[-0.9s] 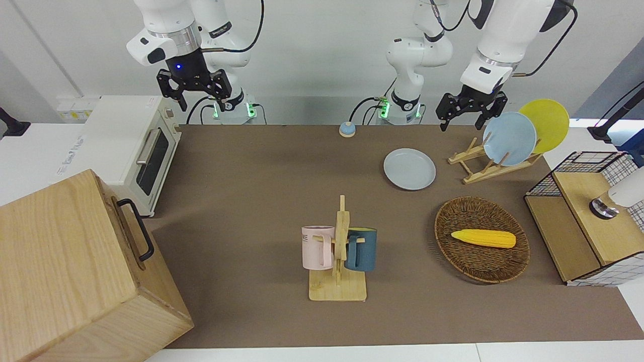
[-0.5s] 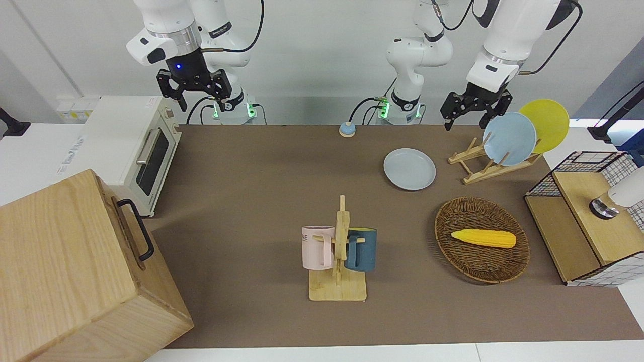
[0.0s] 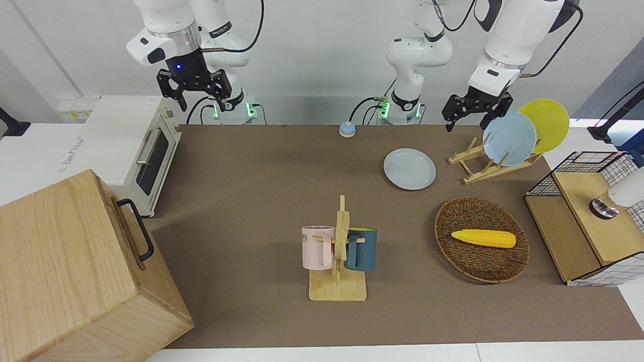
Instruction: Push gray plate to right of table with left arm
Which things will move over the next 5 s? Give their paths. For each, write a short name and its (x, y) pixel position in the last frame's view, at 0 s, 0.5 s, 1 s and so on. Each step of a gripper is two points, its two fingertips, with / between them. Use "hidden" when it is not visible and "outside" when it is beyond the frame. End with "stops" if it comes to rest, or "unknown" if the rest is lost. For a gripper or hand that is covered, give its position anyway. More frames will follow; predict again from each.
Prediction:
gray plate: (410, 169) (410, 169) (410, 169) (410, 169) (410, 169) (406, 170) (394, 171) (365, 172) (330, 169) (309, 168) (293, 167)
right gripper: (449, 132)/(483, 130) (437, 149)/(449, 147) (429, 158)/(433, 157) (425, 162)/(428, 162) (422, 165)/(426, 166) (418, 167)/(422, 168) (409, 167)/(413, 168) (380, 165)/(384, 167) (344, 161)/(349, 164) (324, 160)/(329, 163) (308, 159)/(313, 162)

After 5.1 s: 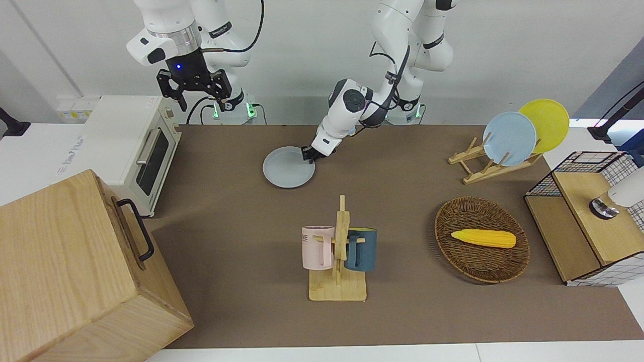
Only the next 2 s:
right gripper: (304, 159)/(309, 162) (313, 157)/(316, 157) (342, 154)/(352, 154) (381, 151)/(402, 151) (420, 148)/(453, 149)

